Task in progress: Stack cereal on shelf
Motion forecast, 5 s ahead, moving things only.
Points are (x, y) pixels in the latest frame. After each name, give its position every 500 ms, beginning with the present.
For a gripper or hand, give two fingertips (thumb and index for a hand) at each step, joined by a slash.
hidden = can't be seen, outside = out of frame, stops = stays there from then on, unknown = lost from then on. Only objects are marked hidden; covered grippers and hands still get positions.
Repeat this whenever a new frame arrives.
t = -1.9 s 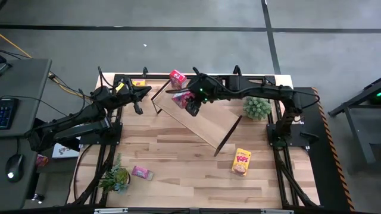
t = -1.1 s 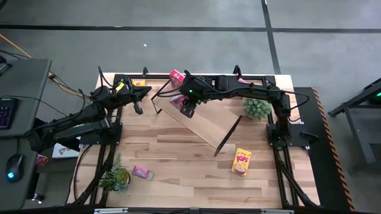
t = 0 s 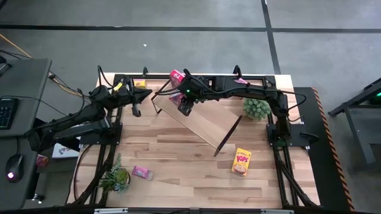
pink-red cereal box: (177, 97) (177, 95) (176, 94) (177, 94) (177, 94) (174, 92) stops
robot's left gripper: (152, 91)/(152, 91) (152, 90)/(152, 90) (152, 90)/(152, 90) (152, 90)/(152, 90) (152, 90)/(152, 90) (152, 90)/(152, 90) (152, 90)/(152, 90) (152, 90)/(152, 90) (152, 90)/(152, 90) (152, 88)/(152, 88) (143, 74)/(145, 76)
robot's right gripper: (182, 100)/(185, 94) (178, 99)/(183, 91) (180, 91)/(185, 83) (194, 104)/(196, 100) (185, 102)/(186, 102) (182, 97)/(182, 97) (180, 94)/(180, 94) (187, 97)/(187, 97) (210, 99)/(210, 99) (224, 100)/(224, 100) (224, 102)/(224, 102)

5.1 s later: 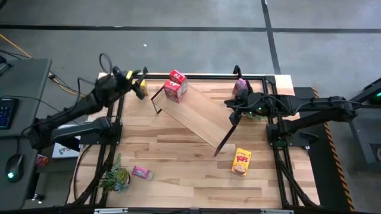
yellow cereal box: (140, 88) (140, 88) (140, 88) (140, 88) (140, 88) (140, 88) (140, 88) (140, 88) (138, 85) (148, 78) (176, 74)
human hand: outside outside outside (102, 209)/(106, 198) (101, 207)/(108, 196) (102, 207)/(108, 196) (104, 207)/(110, 195) (107, 205)/(112, 193) (106, 207)/(109, 195) (105, 210)/(105, 199) outside
robot's left gripper: (142, 71)/(146, 75) (137, 66)/(145, 73) (137, 79)/(139, 88) (138, 76)/(138, 85) (141, 77)/(141, 86) (140, 78)/(140, 86) (141, 79)/(141, 87) (140, 81)/(140, 90) (140, 83)/(139, 88) (136, 70)/(136, 74) (156, 38)/(158, 43)

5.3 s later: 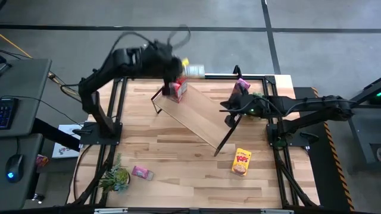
yellow cereal box: (193, 71) hidden hidden hidden hidden hidden hidden hidden hidden hidden (187, 102)
robot's left gripper: (183, 69)/(183, 74) (181, 104)/(180, 109) (183, 100)/(181, 105) (186, 99)/(184, 105) (189, 93)/(186, 101) (188, 95)/(186, 104) (188, 92)/(186, 100) (188, 91)/(186, 100) (187, 91)/(185, 100) (187, 91)/(184, 101) (187, 87)/(183, 99)

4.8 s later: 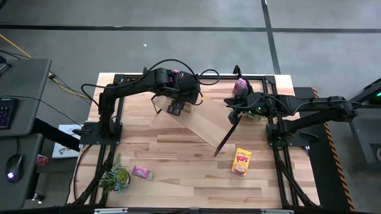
robot's left gripper: (188, 90)/(184, 101) (188, 80)/(185, 92) (184, 85)/(181, 98) (169, 84)/(169, 97) (160, 92)/(161, 105) (162, 94)/(163, 106) stops
robot's right gripper: (224, 100)/(224, 100) (224, 100)/(224, 100) (224, 100)/(224, 100) (225, 101)/(225, 101) (221, 104)/(221, 104) (230, 147)/(230, 147) (242, 166)/(242, 166) (229, 184)/(229, 184) (224, 170)/(224, 170) (234, 170)/(234, 170) (247, 170)/(247, 170)

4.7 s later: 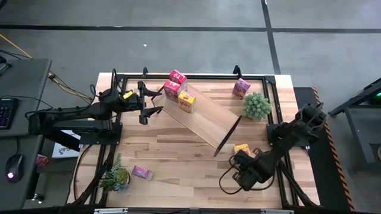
yellow Corn Pops box: (243, 157) (243, 157) (243, 157) (243, 157) (243, 157) (246, 158) (251, 163) (255, 166) stops
robot's right gripper: (242, 166)/(242, 166) (249, 169)/(249, 169) (248, 167)/(248, 167) (248, 167)/(248, 167) (247, 167)/(247, 167) (249, 170)/(249, 170) (252, 172)/(252, 172) (252, 172)/(252, 172) (252, 173)/(252, 173) (234, 182)/(234, 182) (231, 164)/(234, 155)

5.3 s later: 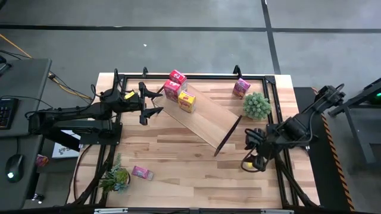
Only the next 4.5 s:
yellow Corn Pops box: (255, 166) (255, 166) hidden hidden hidden hidden hidden hidden (203, 175) (212, 114)
robot's left gripper: (163, 95)/(163, 107) (163, 96)/(164, 108) (165, 97)/(166, 108) (167, 97)/(168, 108) (164, 103)/(163, 115) (160, 106)/(158, 119) (155, 109)/(152, 123) stops
robot's right gripper: (244, 162)/(245, 151) (255, 170)/(255, 158) (253, 169)/(253, 157) (252, 168)/(251, 156) (253, 170)/(251, 158) (253, 168)/(251, 156) (250, 165)/(250, 157) (236, 170)/(238, 163) (212, 176)/(212, 167) (215, 113)/(219, 106)

